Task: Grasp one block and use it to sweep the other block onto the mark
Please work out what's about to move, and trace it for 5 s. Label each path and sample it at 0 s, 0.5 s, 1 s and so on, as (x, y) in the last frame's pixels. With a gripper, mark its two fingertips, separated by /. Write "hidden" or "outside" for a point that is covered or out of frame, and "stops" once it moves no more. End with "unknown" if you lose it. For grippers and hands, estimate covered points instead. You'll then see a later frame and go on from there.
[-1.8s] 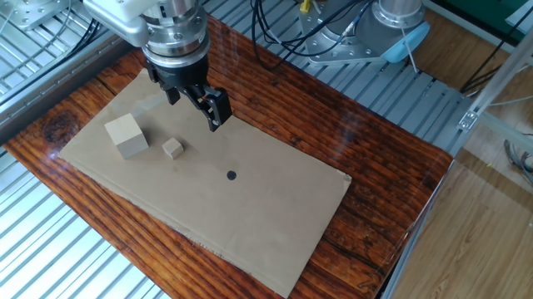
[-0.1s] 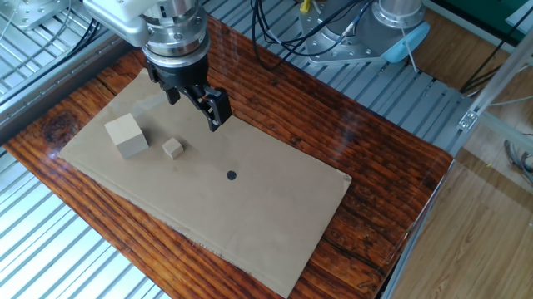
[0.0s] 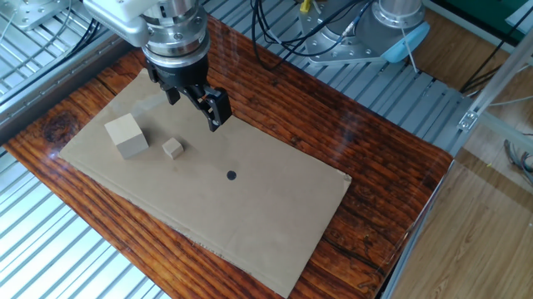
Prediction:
gripper: (213, 123)/(176, 99) (213, 123)/(176, 99) (213, 123)/(176, 99) (194, 126)/(194, 126) (190, 142)/(190, 142) (181, 138)/(181, 138) (175, 136)/(175, 136) (178, 133)/(178, 133) (181, 121)/(180, 120) (164, 120)/(152, 111) (150, 119)/(133, 108)

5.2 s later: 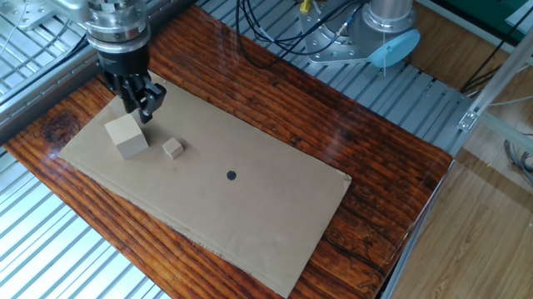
gripper: (147, 119)/(133, 110) (147, 126)/(126, 112) (143, 125)/(115, 108) (139, 117)/(111, 101) (137, 117)/(108, 102) (133, 117)/(104, 100) (129, 130)/(103, 112) (131, 135)/(105, 115) (133, 138)/(109, 119) (137, 142)/(113, 124) (136, 144)/(114, 128)

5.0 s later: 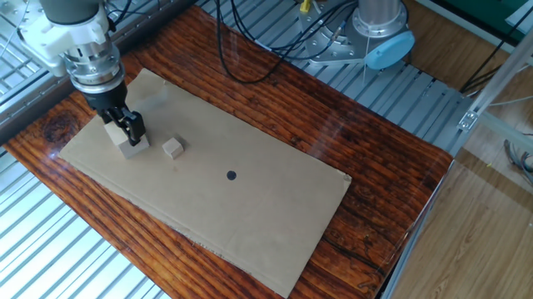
large wooden cube: (127, 136) (127, 137) (130, 138) (134, 140) (137, 140) (141, 142) (147, 147) (155, 151) (162, 154) (175, 161) (187, 167)
small wooden cube: (173, 149) (173, 149) (173, 149) (173, 149) (173, 149) (173, 149) (175, 150) (182, 153) (190, 157) (202, 161) (214, 165)
gripper: (136, 144)/(115, 129) (135, 145)/(114, 130) (137, 145)/(117, 131) (142, 148)/(122, 134) (146, 149)/(125, 135) (150, 150)/(129, 137) (157, 154)/(135, 140) (165, 159)/(144, 145) (173, 162)/(152, 148) (183, 167)/(162, 152) (196, 173)/(175, 158)

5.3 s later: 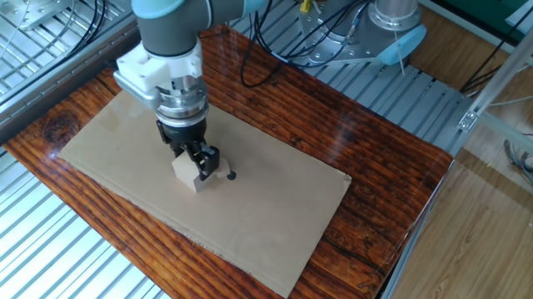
large wooden cube: (194, 170) (192, 167) (189, 163) (187, 160) (188, 158) (189, 157) (191, 157) (192, 157) (188, 155) (190, 153) (195, 152)
gripper: (204, 177)/(182, 160) (204, 177)/(182, 160) (198, 172)/(176, 156) (201, 164)/(179, 150) (205, 159)/(187, 147) (204, 158)/(186, 145) (208, 157)/(190, 145) (208, 157)/(190, 145) (202, 155)/(187, 145) (203, 153)/(189, 143) (211, 152)/(197, 142)

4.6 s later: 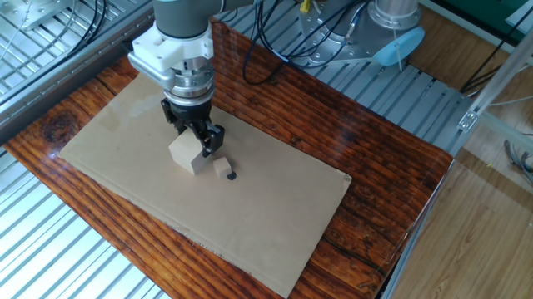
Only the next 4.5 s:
large wooden cube: (191, 152) (196, 152) (199, 153) (201, 156) (202, 159) (203, 163) (199, 164) (189, 159) stops
small wooden cube: (222, 168) (222, 168) (223, 168) (225, 169) (228, 171) stops
gripper: (204, 152)/(189, 142) (212, 152)/(197, 142) (214, 153)/(199, 143) (214, 156)/(199, 146) (217, 159)/(202, 149) (219, 165)/(204, 154) (212, 165)/(195, 153) (209, 162)/(178, 141) (186, 149)/(181, 146) (164, 131)/(163, 130)

